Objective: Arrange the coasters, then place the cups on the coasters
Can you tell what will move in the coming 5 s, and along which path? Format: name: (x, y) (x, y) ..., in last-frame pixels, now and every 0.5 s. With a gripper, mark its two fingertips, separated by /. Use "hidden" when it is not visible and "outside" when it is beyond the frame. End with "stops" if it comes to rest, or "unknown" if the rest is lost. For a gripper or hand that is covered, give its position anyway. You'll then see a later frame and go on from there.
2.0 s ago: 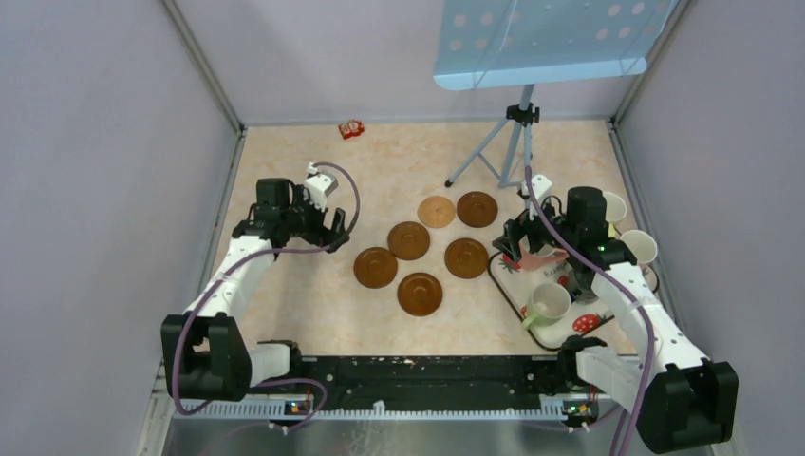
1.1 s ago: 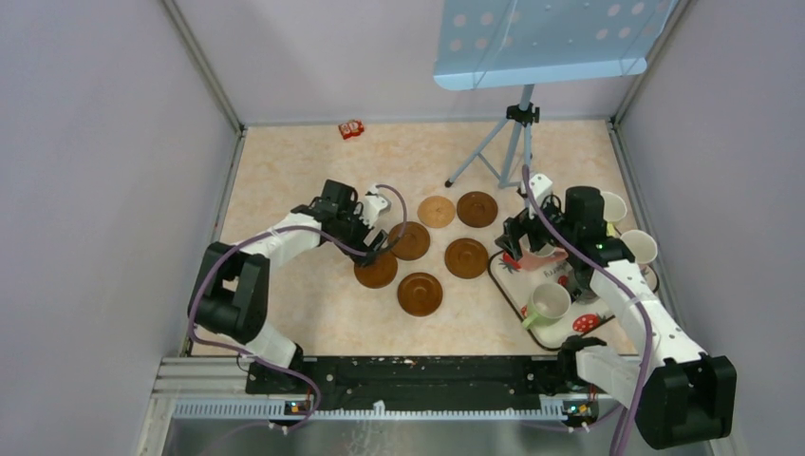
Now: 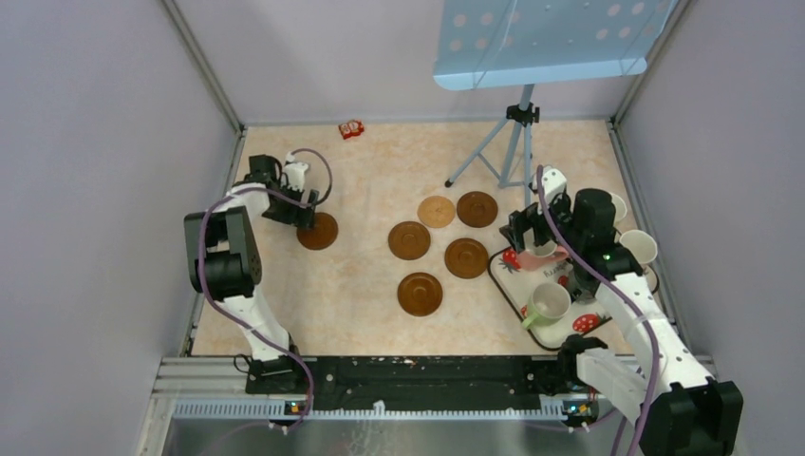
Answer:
dark brown wooden coaster: (317, 231) (300, 217) (280, 214) stops
dark brown wooden coaster: (409, 241) (409, 241) (409, 241) (409, 241) (409, 241) (409, 241) (409, 241) (403, 236) (376, 225) (345, 215) (333, 210)
robot's left gripper: (287, 219)/(314, 227) (272, 211)/(294, 214) (263, 211)/(275, 212) (259, 206)/(280, 207) (281, 179)/(308, 189) (378, 217)/(394, 238) (389, 223)/(404, 240) (391, 221)/(400, 231) (342, 209)/(352, 215) (326, 207)/(336, 211) (317, 203)/(328, 207)
robot's right gripper: (502, 227)/(532, 206) (497, 241)/(523, 217) stops

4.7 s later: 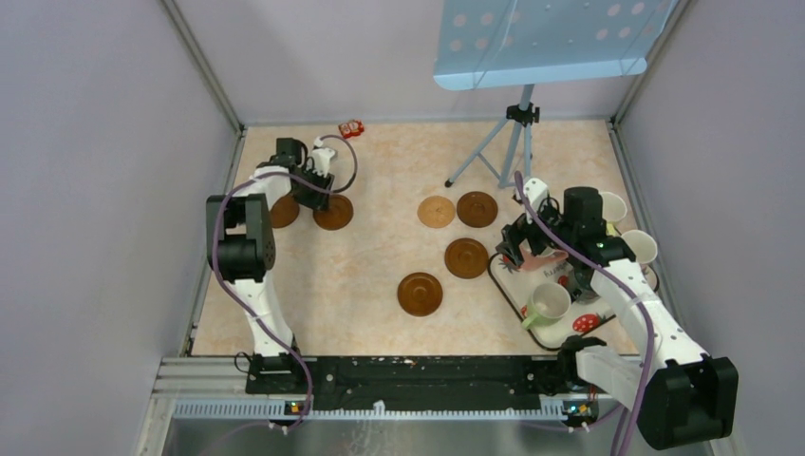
light tan coaster: (436, 212) (436, 212) (436, 212) (436, 212) (436, 212) (423, 212) (399, 208) (389, 205) (394, 209) stops
robot's left gripper: (317, 205)/(327, 209) (318, 199)/(329, 204) (312, 195)/(333, 203) (370, 178)/(389, 193) (414, 195)/(430, 210) (418, 203)/(427, 212) (380, 199)/(389, 206) (373, 197)/(383, 204) (381, 201)/(392, 209) (381, 170)/(399, 186) (399, 246)/(410, 269)

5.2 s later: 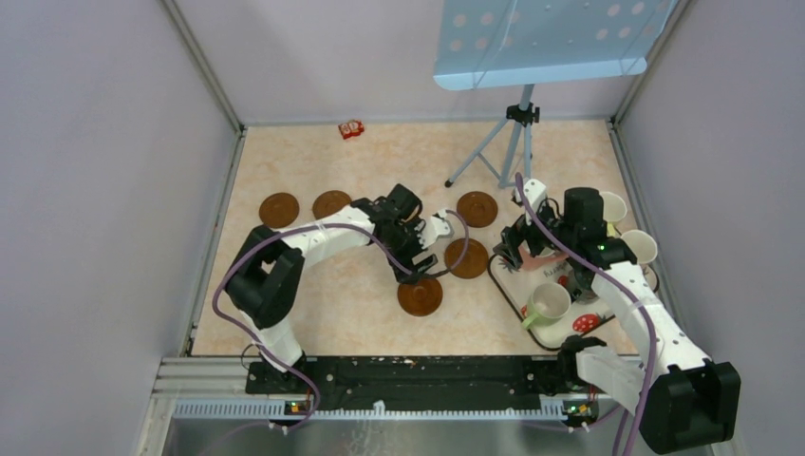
dark brown wooden coaster: (420, 293) (417, 294) (374, 287) (308, 275) (275, 269) stops
dark brown wooden coaster: (467, 258) (467, 258) (467, 258) (467, 258) (467, 258) (467, 258) (467, 258) (467, 258) (467, 258) (467, 258) (450, 271)
robot's left gripper: (406, 257)/(416, 283) (408, 266)/(416, 290) (365, 264)/(372, 277) (289, 262)/(300, 272) (256, 259)/(268, 267) (254, 260)/(265, 268) (250, 259)/(266, 270) (306, 199)/(324, 222) (422, 220)/(435, 245) (453, 231)/(465, 255) (448, 245)/(455, 261)
robot's right gripper: (494, 248)/(517, 221) (495, 246)/(518, 220) (495, 236)/(520, 210) (492, 239)/(516, 212) (492, 239)/(515, 212) (492, 238)/(516, 211) (492, 238)/(516, 211) (493, 237)/(516, 210) (502, 225)/(530, 202) (525, 202)/(562, 187) (526, 200)/(563, 186)

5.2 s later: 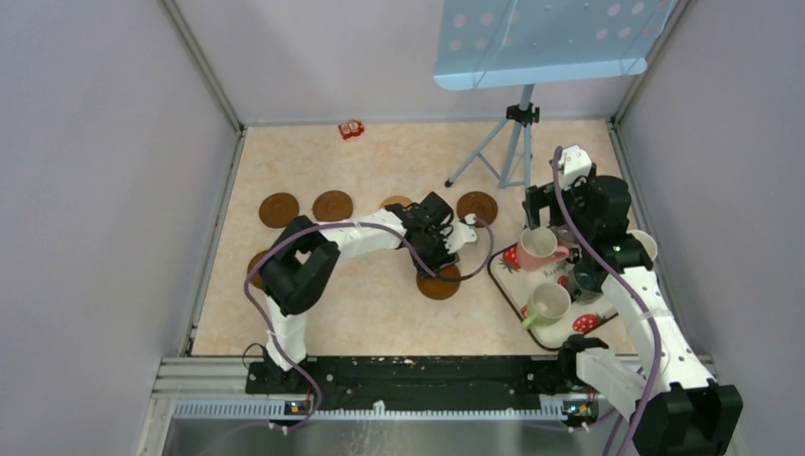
dark brown wooden coaster: (438, 280) (389, 273) (340, 267) (327, 261) (327, 261) (327, 261) (327, 261) hidden hidden hidden (327, 261)
dark brown wooden coaster: (477, 209) (477, 209) (477, 209) (477, 209) (477, 209) (477, 209) (477, 209) (475, 216) (472, 225) (460, 244) (420, 276)
robot's left gripper: (428, 261)/(433, 277) (348, 253)/(359, 267) (316, 250)/(328, 261) (312, 245)/(324, 256) (310, 237)/(327, 252) (369, 205)/(384, 229) (445, 200)/(461, 225) (457, 191)/(476, 209) (463, 199)/(478, 214) (446, 233)/(455, 246) (410, 264)/(416, 279)
robot's right gripper: (525, 201)/(563, 186) (521, 203)/(557, 186) (521, 203)/(556, 186) (520, 204)/(556, 186) (518, 205)/(553, 187) (513, 208)/(546, 189) (509, 210)/(540, 190) stops

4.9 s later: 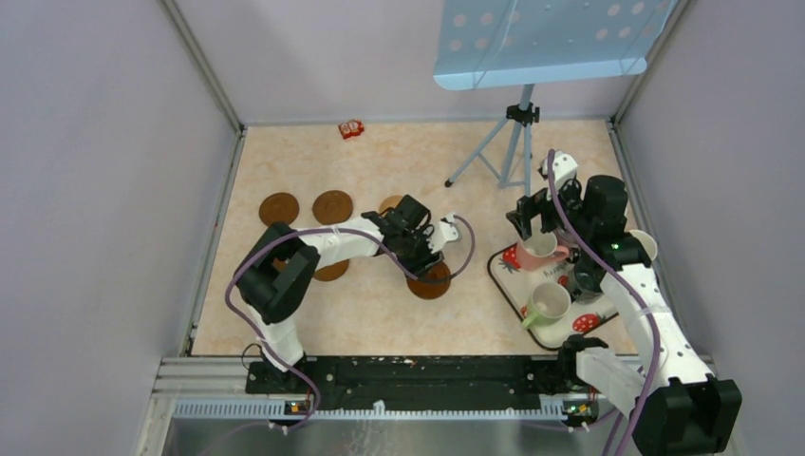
dark brown wooden coaster: (429, 278) (396, 271) stops
white strawberry-print tray: (574, 272) (574, 272) (574, 272) (574, 272) (574, 272) (574, 272) (574, 272) (573, 272) (562, 275) (548, 279) (532, 279)
light green mug: (547, 304) (547, 304) (547, 304) (547, 304) (547, 304) (547, 304) (547, 304) (543, 302) (524, 294) (498, 285) (478, 282)
salmon pink mug: (538, 249) (538, 249) (538, 249) (538, 249) (538, 249) (538, 249) (538, 249) (538, 248) (532, 243) (523, 238) (508, 235)
dark green mug: (589, 278) (589, 278) (589, 278) (589, 278) (589, 278) (589, 278) (589, 278) (588, 279) (574, 282) (554, 287) (535, 286)
mauve mug: (574, 231) (574, 231) (574, 231) (574, 231) (574, 231) (574, 231) (574, 231) (574, 231) (571, 235) (565, 243) (549, 242)
pale pink mug: (633, 252) (633, 252) (633, 252) (633, 252) hidden hidden hidden hidden hidden (605, 286) (588, 285)
robot's left gripper: (418, 262)/(424, 277) (384, 255)/(392, 270) (383, 252)/(391, 266) (378, 245)/(392, 266) (425, 221)/(439, 246) (482, 239)/(496, 261) (491, 250)/(498, 260) (496, 253)/(497, 256) (489, 242)/(491, 244) (481, 230)/(483, 232) (467, 228)/(469, 230)
robot's right gripper: (508, 213)/(540, 192) (508, 213)/(540, 192) (509, 213)/(540, 192) (509, 213)/(540, 192) (514, 211)/(545, 189) (527, 207)/(559, 189) stops

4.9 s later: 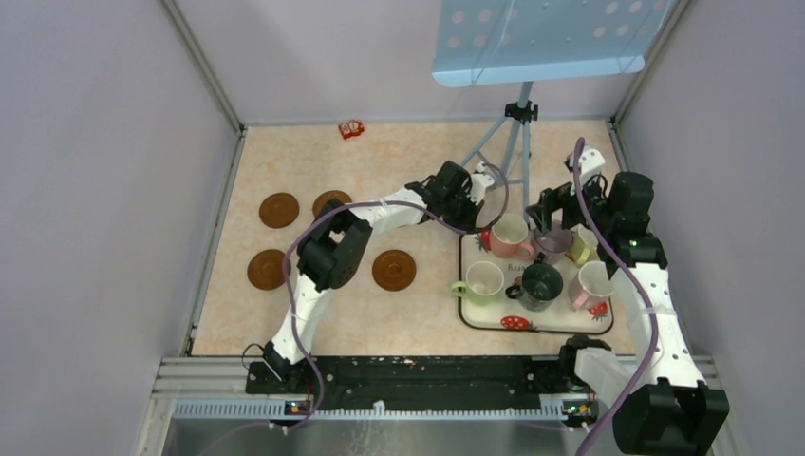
white strawberry-print tray: (535, 280) (520, 278) stops
light green mug: (482, 282) (464, 281) (459, 280) (459, 280) (459, 280) (459, 280) (464, 280) (431, 249) (343, 207) (278, 185) (263, 192)
salmon pink mug: (511, 236) (496, 234) stops
dark green mug: (538, 286) (522, 286) stops
mauve mug: (552, 242) (537, 241) stops
pale pink mug: (591, 285) (576, 285) stops
robot's left gripper: (469, 229)/(471, 230) (455, 227)/(457, 229) (417, 209)/(440, 226) (383, 199)/(403, 225) (402, 256)/(410, 289) (427, 282)/(431, 304) (442, 288)/(443, 290) (414, 265)/(416, 268) (330, 215)/(332, 217) (258, 208)/(260, 210) (250, 209)/(251, 210)
robot's right gripper: (528, 207)/(560, 190) (527, 207)/(559, 190) (526, 209)/(557, 191) (523, 211)/(553, 193) (522, 212)/(552, 193) (523, 211)/(553, 193) (525, 209)/(556, 193) (525, 203)/(555, 189) (519, 205)/(547, 190) stops

